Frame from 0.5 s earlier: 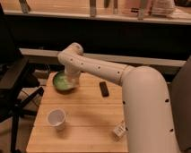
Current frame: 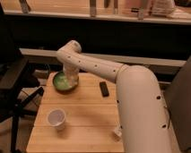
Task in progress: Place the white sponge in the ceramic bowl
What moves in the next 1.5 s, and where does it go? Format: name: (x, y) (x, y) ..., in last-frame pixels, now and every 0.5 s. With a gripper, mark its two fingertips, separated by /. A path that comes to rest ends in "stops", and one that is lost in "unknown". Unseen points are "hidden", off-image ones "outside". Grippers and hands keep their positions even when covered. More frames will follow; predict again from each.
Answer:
robot gripper: (70, 83)/(76, 83) (69, 82)/(75, 82) (68, 82)/(75, 82) (65, 81)/(77, 82)

